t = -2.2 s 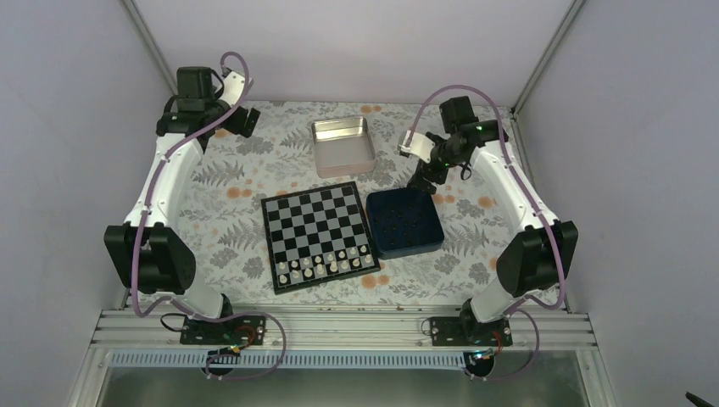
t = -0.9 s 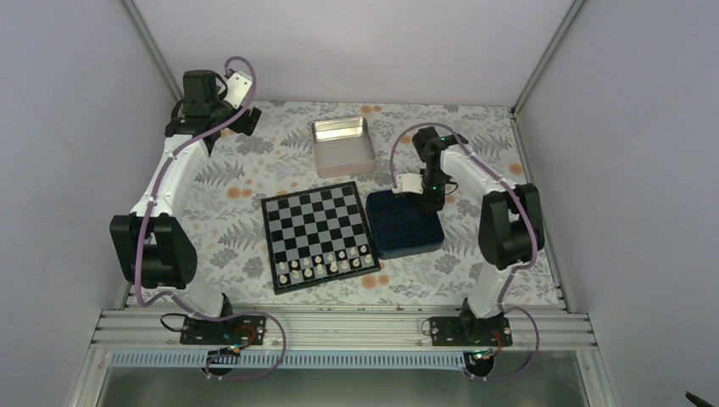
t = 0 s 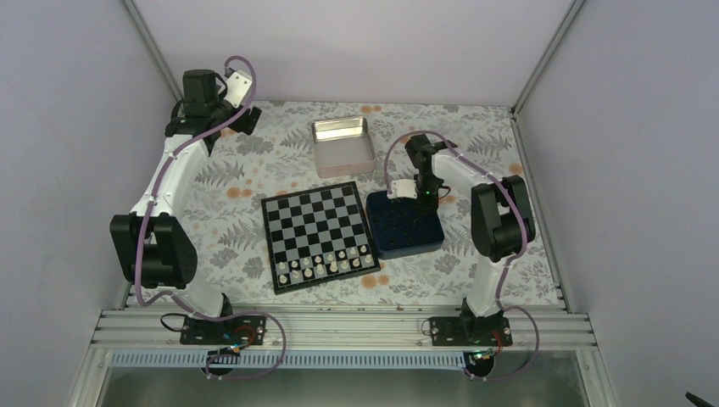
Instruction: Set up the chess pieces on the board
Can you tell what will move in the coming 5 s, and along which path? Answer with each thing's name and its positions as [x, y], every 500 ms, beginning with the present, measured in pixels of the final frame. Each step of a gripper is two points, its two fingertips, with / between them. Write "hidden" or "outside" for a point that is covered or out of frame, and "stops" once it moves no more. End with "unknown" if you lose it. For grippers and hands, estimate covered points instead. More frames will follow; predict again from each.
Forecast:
robot's left gripper: [227, 91]/[259, 110] [227, 91]/[258, 110] [228, 93]/[260, 113] [226, 90]/[258, 110] [221, 101]/[252, 122] [224, 103]/[255, 124] [225, 103]/[256, 124] [225, 103]/[256, 124] [225, 103]/[256, 124] [227, 101]/[257, 122] [235, 102]/[264, 122]
robot's right gripper: [422, 215]/[422, 202] [421, 215]/[422, 210] [415, 196]/[415, 193] [354, 172]/[354, 169] [339, 182]/[338, 179] [335, 192]/[335, 189] [335, 193]/[334, 189] [337, 193]/[336, 190] [339, 197]/[336, 186] [378, 174]/[378, 159] [389, 215]/[389, 202]

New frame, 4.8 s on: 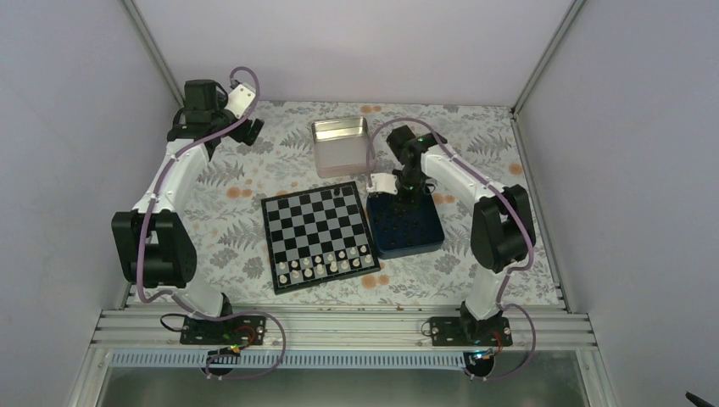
robot's left gripper: [234, 102]/[263, 122] [234, 101]/[263, 121] [234, 101]/[263, 121] [234, 102]/[263, 122] [235, 103]/[264, 123] [232, 98]/[262, 119] [228, 99]/[259, 120] [222, 105]/[254, 125] [220, 109]/[252, 129] stops
robot's right gripper: [394, 214]/[394, 200] [383, 219]/[383, 207] [377, 221]/[376, 210] [376, 217]/[376, 211] [378, 216]/[378, 213] [364, 170]/[364, 166] [326, 183]/[326, 179] [317, 187]/[317, 184] [310, 190]/[310, 187] stops

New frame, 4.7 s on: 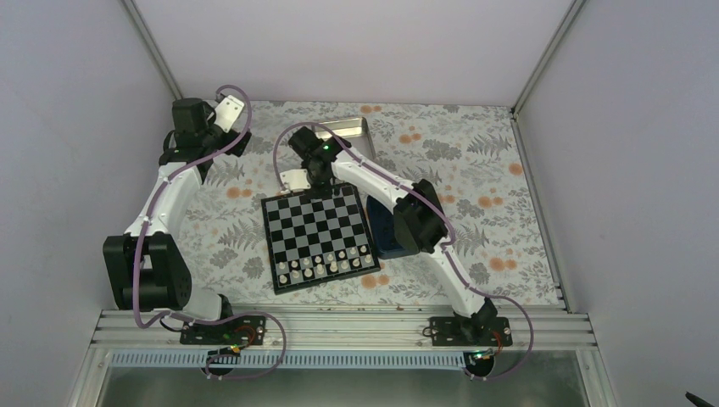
robot's left gripper: [216, 111]/[248, 130] [216, 111]/[248, 130] [216, 111]/[248, 130] [216, 111]/[248, 130] [215, 111]/[247, 130] [217, 107]/[249, 127] [230, 104]/[260, 124] stops
robot's right gripper: [311, 192]/[310, 189] [315, 191]/[314, 188] [317, 193]/[316, 190] [317, 194]/[316, 191] [317, 199]/[315, 186] [351, 168]/[351, 151] [411, 211]/[414, 196] [406, 212]/[409, 198] [400, 212]/[403, 200] [400, 212]/[401, 205] [400, 214]/[401, 209]

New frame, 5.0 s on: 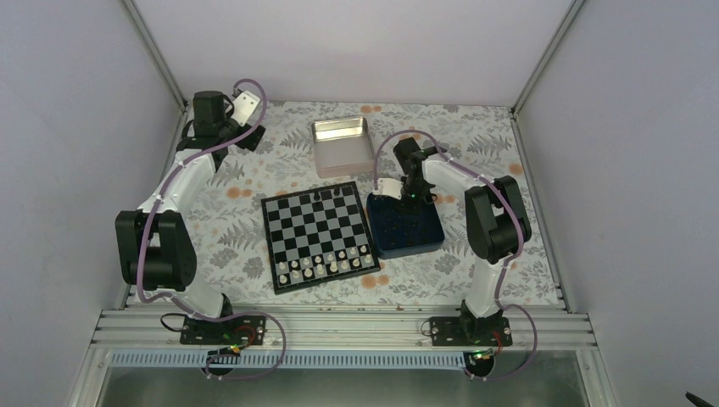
robot's left gripper: [232, 108]/[262, 127] [231, 108]/[262, 127] [226, 106]/[257, 125] [222, 109]/[253, 128] [222, 112]/[253, 130] [221, 113]/[252, 131] [220, 114]/[251, 132] [219, 114]/[250, 132] [221, 110]/[253, 128] [229, 108]/[260, 127] [230, 109]/[260, 128]
robot's right gripper: [400, 213]/[401, 210] [395, 190]/[396, 187] [338, 169]/[338, 166] [329, 181]/[329, 179] [327, 189]/[327, 187] [326, 191]/[326, 189] [326, 194]/[326, 188] [328, 193]/[327, 179] [404, 194]/[407, 182] [416, 228]/[419, 217] [414, 227]/[416, 215]

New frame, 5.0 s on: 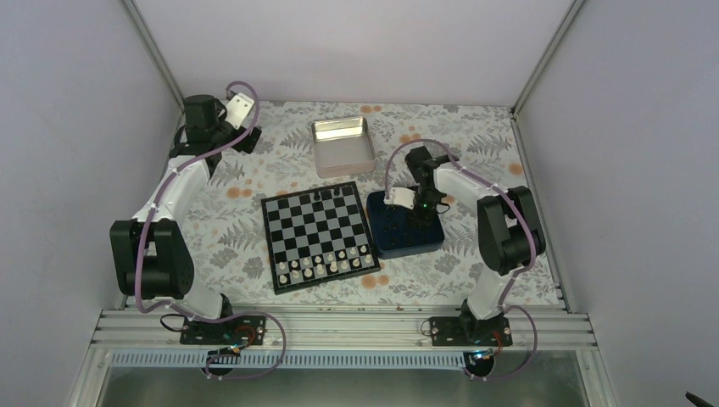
robot's left gripper: [230, 109]/[260, 128] [230, 109]/[260, 128] [230, 109]/[260, 128] [221, 109]/[253, 127] [197, 122]/[231, 138] [197, 124]/[230, 140] [199, 124]/[232, 140] [199, 117]/[233, 133] [200, 119]/[233, 135] stops
robot's right gripper: [414, 227]/[416, 216] [416, 223]/[417, 219] [412, 194]/[412, 193] [329, 169]/[329, 167] [292, 198]/[292, 195] [288, 193]/[287, 189] [289, 194]/[288, 189] [295, 191]/[295, 188] [295, 191]/[294, 190] [294, 196]/[294, 195] [288, 202]/[288, 201]

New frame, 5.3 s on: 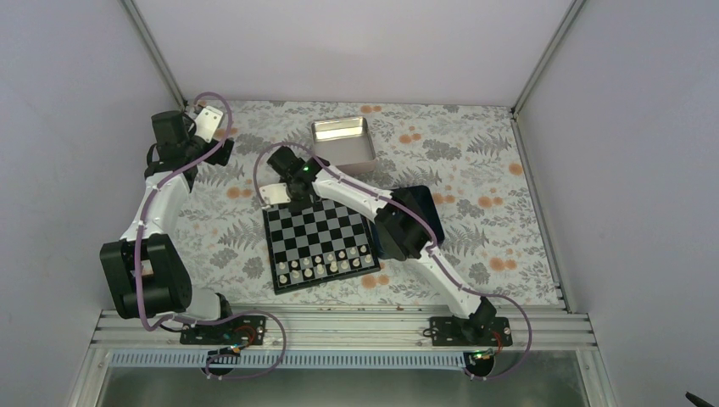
robot's left gripper: [198, 124]/[232, 139] [198, 125]/[232, 140] [198, 125]/[232, 140] [198, 125]/[231, 140] [197, 127]/[230, 142] [197, 127]/[230, 142] [196, 127]/[230, 142] [197, 129]/[230, 144] [202, 124]/[234, 141] [230, 123]/[259, 141] [228, 122]/[258, 140]
robot's right gripper: [290, 200]/[289, 199] [289, 195]/[289, 193] [278, 214]/[278, 213] [275, 213]/[275, 212] [279, 213]/[279, 212] [282, 210]/[282, 209] [283, 208]/[283, 207] [288, 213]/[287, 208] [337, 184]/[338, 166] [399, 209]/[402, 194] [398, 224]/[401, 210]

